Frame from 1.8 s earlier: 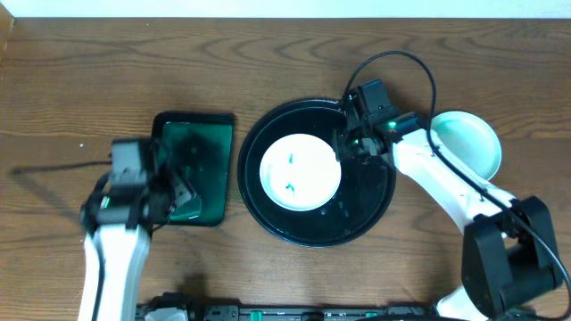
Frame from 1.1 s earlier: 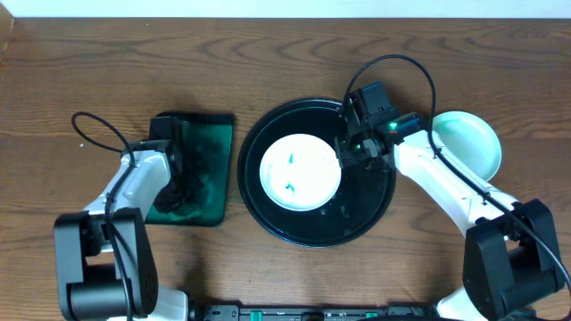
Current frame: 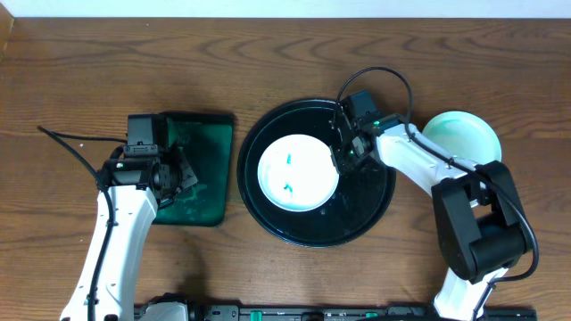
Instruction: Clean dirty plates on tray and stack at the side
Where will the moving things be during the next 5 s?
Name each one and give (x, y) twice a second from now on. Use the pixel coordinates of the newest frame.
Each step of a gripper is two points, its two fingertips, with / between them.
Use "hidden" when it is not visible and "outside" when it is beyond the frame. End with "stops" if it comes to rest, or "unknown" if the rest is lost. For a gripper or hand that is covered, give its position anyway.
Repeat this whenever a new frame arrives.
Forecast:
green sponge: (177, 193) (177, 193) (227, 188) (278, 183) (270, 177) (299, 166) (319, 177) (285, 176) (288, 169) (307, 183) (273, 174)
robot's left gripper: (176, 177)/(178, 175) (176, 177)/(179, 176) (191, 152)/(193, 151) (288, 175)/(291, 175) (264, 177)/(266, 177) (305, 161)/(307, 160) (328, 176)/(330, 175) (282, 181)/(284, 181) (284, 162)/(286, 162) (322, 181)/(324, 180) (266, 176)/(268, 176)
robot's right gripper: (338, 164)/(343, 163) (329, 159)/(341, 154) (331, 163)/(331, 163) stops

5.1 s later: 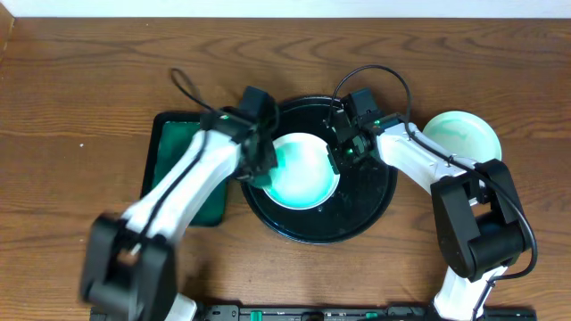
white plate: (299, 171) (299, 171) (299, 171) (238, 139) (189, 112) (186, 109) (189, 106) (193, 109) (196, 115) (226, 102) (261, 88)
green sponge: (264, 171) (219, 183) (173, 195) (171, 188) (170, 183) stops
robot's left gripper: (261, 169)/(263, 168) (161, 165)/(163, 164) (156, 192)/(178, 177) (139, 173)/(168, 151) (133, 178)/(163, 156) stops
robot's right gripper: (334, 162)/(334, 162) (334, 162)/(334, 162) (334, 162)/(334, 162) (295, 111)/(295, 111) (222, 82)/(222, 82) (215, 86)/(215, 86) (220, 89)/(220, 89) (220, 89)/(220, 89) (210, 95)/(210, 95) (209, 94)/(209, 94) (258, 73)/(258, 73)

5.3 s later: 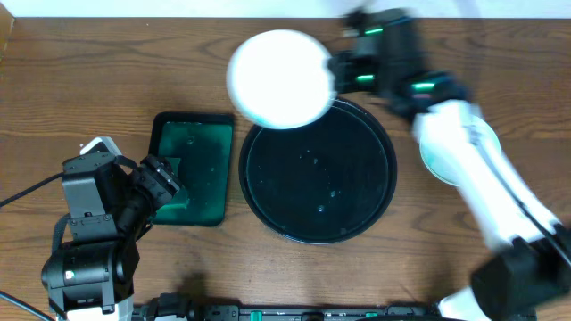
white plate: (282, 79) (415, 130) (451, 144) (453, 145) (458, 147) stops
robot's left gripper: (133, 179)/(163, 156) (133, 179)/(163, 156) (133, 178)/(163, 156) (133, 178)/(163, 156) (133, 178)/(163, 156) (133, 178)/(163, 156) (133, 179)/(165, 155) (153, 190)/(182, 173) (158, 194)/(185, 179) (139, 192)/(177, 170) (138, 192)/(176, 170)
robot's right gripper: (330, 65)/(330, 65) (480, 147)/(480, 147) (482, 141)/(494, 155) (438, 126)/(438, 126) (429, 141)/(429, 141) (442, 136)/(447, 138) (367, 137)/(379, 136) (364, 148)/(377, 147) (359, 150)/(384, 148) (352, 151)/(389, 148) (357, 163)/(395, 159)

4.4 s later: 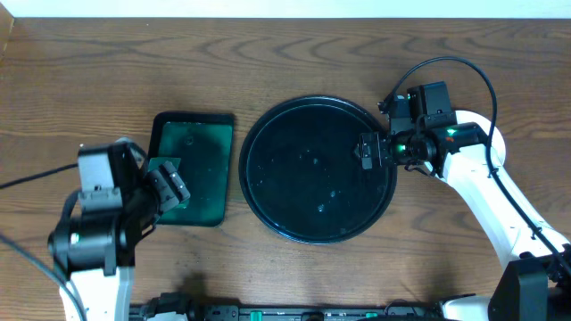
robot's left gripper: (140, 192)/(178, 171) (138, 193)/(176, 170) (138, 192)/(176, 169) (138, 192)/(176, 169) (138, 192)/(176, 169) (138, 192)/(176, 169) (120, 190)/(166, 164) (133, 168)/(190, 170) (155, 175)/(206, 181) (163, 178)/(211, 184) (164, 179)/(211, 184)
robot's right gripper: (352, 151)/(389, 148) (352, 154)/(390, 151) (386, 178)/(432, 164) (398, 199)/(447, 186) (394, 191)/(442, 179) stops

